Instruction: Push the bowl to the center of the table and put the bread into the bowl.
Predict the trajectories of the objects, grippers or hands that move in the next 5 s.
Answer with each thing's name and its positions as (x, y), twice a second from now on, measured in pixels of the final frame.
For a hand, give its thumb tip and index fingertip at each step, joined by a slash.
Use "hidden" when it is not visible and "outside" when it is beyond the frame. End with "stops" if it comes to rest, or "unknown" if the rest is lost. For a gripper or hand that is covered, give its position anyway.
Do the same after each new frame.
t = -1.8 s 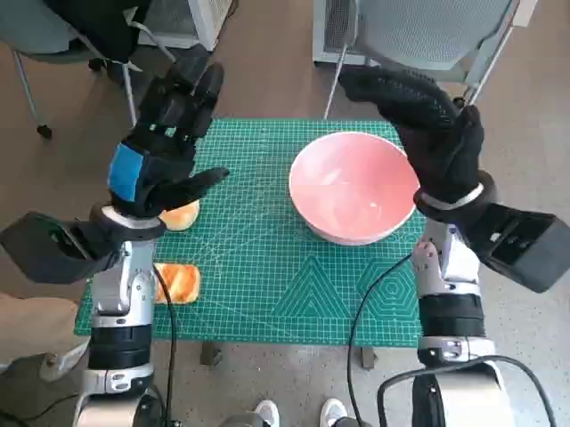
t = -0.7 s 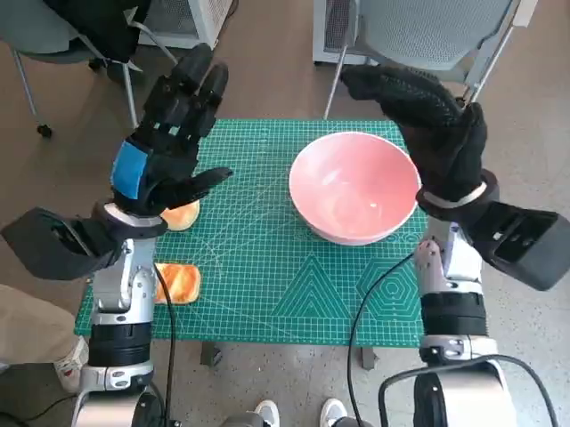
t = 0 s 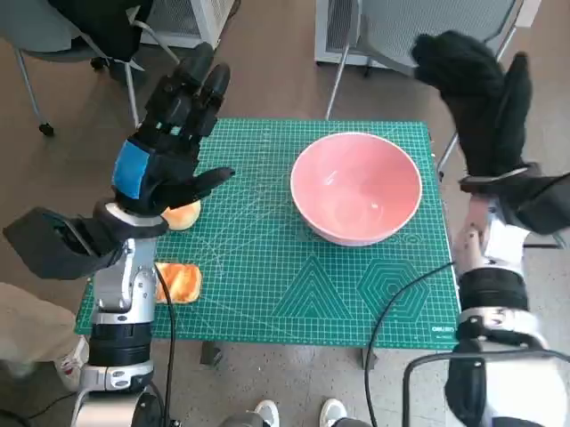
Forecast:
pink bowl: (354, 189) (354, 189) (354, 189) (354, 189) (354, 189) (352, 189) (340, 191) (328, 192) (315, 195) (305, 197) (301, 198)
hand on the left: (233, 171)/(224, 66) (234, 172)/(224, 67) (232, 172)/(221, 65) (231, 173)/(219, 66) (230, 175)/(217, 69) (229, 176)/(215, 70) (226, 175)/(214, 70) stops
hand on the right: (521, 54)/(419, 41) (511, 62)/(434, 65) (499, 84)/(431, 93) (493, 104)/(431, 116) (491, 123)/(433, 136) (485, 139)/(430, 153) (460, 142)/(410, 156) (436, 145)/(389, 160) (419, 145)/(374, 161) (406, 146)/(363, 161) (401, 145)/(358, 161)

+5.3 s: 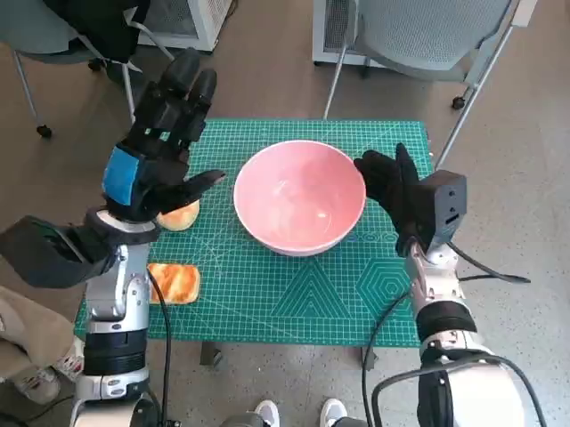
hand on the left: (223, 174)/(209, 71) (224, 176)/(210, 73) (222, 181)/(207, 77) (224, 183)/(212, 76) (223, 187)/(213, 76) (214, 217)/(206, 91) (181, 267)/(180, 134) (161, 292)/(171, 170) (157, 299)/(180, 193) (153, 307)/(190, 217) (153, 308)/(185, 222)
hand on the right: (400, 145)/(357, 161) (410, 135)/(363, 151) (438, 99)/(371, 101) (444, 115)/(337, 87) (442, 123)/(330, 93) (440, 125)/(328, 94) (439, 126)/(326, 94) (439, 127)/(326, 95) stops

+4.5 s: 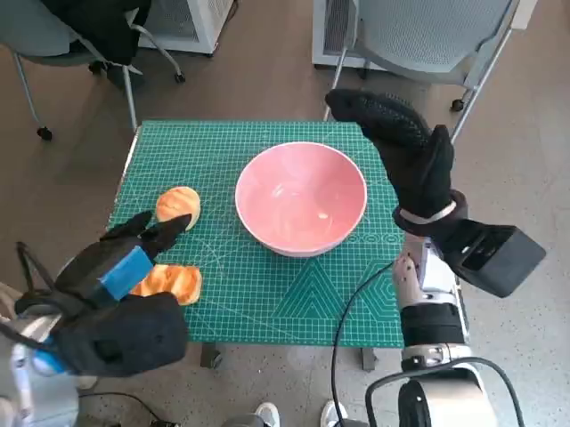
long bread loaf: (161, 284) (161, 284) (161, 284) (161, 284) (161, 284) (161, 284) hidden hidden hidden (161, 264) (163, 272)
hand on the left: (153, 307)/(190, 217) (153, 308)/(185, 222) (153, 309)/(181, 227) (155, 305)/(182, 234) (158, 304)/(182, 237) (161, 302)/(183, 240) (163, 300)/(183, 242) (164, 300)/(183, 245) (165, 294)/(183, 243) (167, 287)/(182, 240) (169, 294)/(187, 249)

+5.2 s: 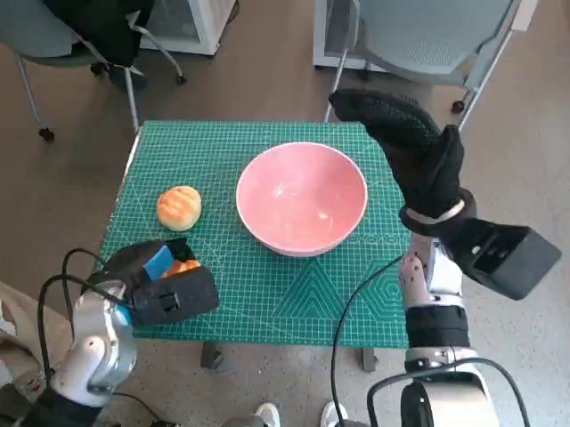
long bread loaf: (164, 277) (168, 244) (181, 199) (214, 167) (256, 157) (283, 158) (294, 190) (300, 219) (297, 205) (299, 208) (301, 210)
hand on the left: (169, 299)/(191, 254) (174, 268)/(197, 216) (186, 229)/(213, 168) (218, 198)/(249, 135) (258, 184)/(290, 126) (284, 182)/(315, 130) (290, 182)/(322, 122) (289, 183)/(323, 110) (266, 187)/(303, 104) (223, 200)/(255, 115) (180, 212)/(206, 126)
hand on the right: (452, 126)/(331, 98) (450, 126)/(331, 98) (453, 125)/(335, 97) (459, 124)/(341, 96) (464, 124)/(344, 95) (470, 124)/(348, 95) (473, 124)/(350, 95) (475, 124)/(351, 95) (472, 128)/(348, 98) (468, 129)/(345, 100) (463, 131)/(342, 103)

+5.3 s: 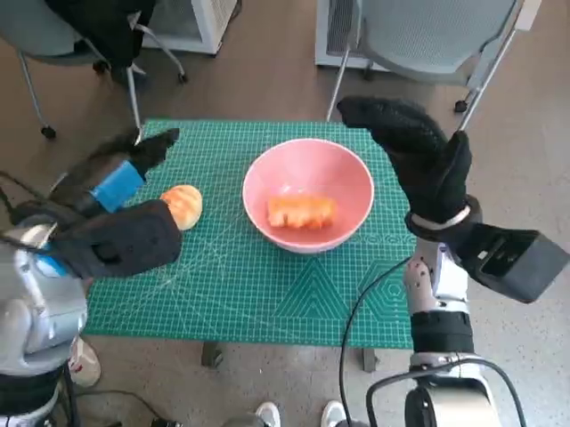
round bread bun: (178, 208) (178, 208) (178, 208) (178, 208) (178, 208) (178, 208) (177, 207) (175, 206) (174, 206) (169, 203) (173, 182)
hand on the left: (154, 220)/(177, 133) (162, 226)/(178, 147) (170, 232)/(178, 162) (176, 233)/(182, 169) (182, 232)/(188, 172) (188, 231)/(195, 174) (186, 230)/(195, 178) (182, 228)/(194, 182) (178, 226)/(192, 187) (173, 222)/(187, 190) (175, 205)/(194, 167)
hand on the right: (460, 133)/(340, 105) (466, 131)/(345, 104) (471, 130)/(350, 103) (475, 130)/(353, 103) (478, 130)/(355, 103) (481, 130)/(357, 102) (484, 130)/(359, 102) (486, 129)/(361, 102) (489, 129)/(363, 102) (484, 130)/(360, 102) (482, 129)/(358, 101)

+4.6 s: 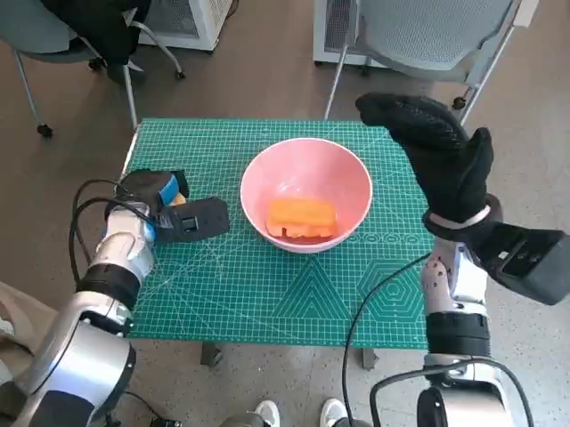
long bread loaf: (302, 219) (302, 219) (302, 219) (302, 219) (302, 219) (302, 219) (302, 219) (301, 216) (298, 207) (302, 213) (302, 213)
round bread bun: (167, 202) (175, 178) (182, 153) (209, 144) (265, 157) (301, 166) (307, 170) (305, 176) (305, 179) (312, 181) (312, 181)
hand on the left: (172, 222)/(186, 190) (176, 201)/(195, 161) (180, 180)/(205, 132) (206, 173)/(234, 120) (263, 188)/(292, 135) (299, 196)/(328, 145) (303, 195)/(334, 140) (299, 189)/(324, 118) (299, 174)/(304, 85) (258, 149)/(241, 49) (232, 162)/(217, 56)
hand on the right: (483, 130)/(359, 101) (482, 129)/(358, 101) (482, 127)/(357, 100) (481, 127)/(355, 100) (478, 128)/(354, 102) (480, 129)/(356, 103) (481, 130)/(358, 103) (483, 128)/(358, 101) (486, 126)/(359, 97) (484, 120)/(353, 89) (467, 116)/(336, 84)

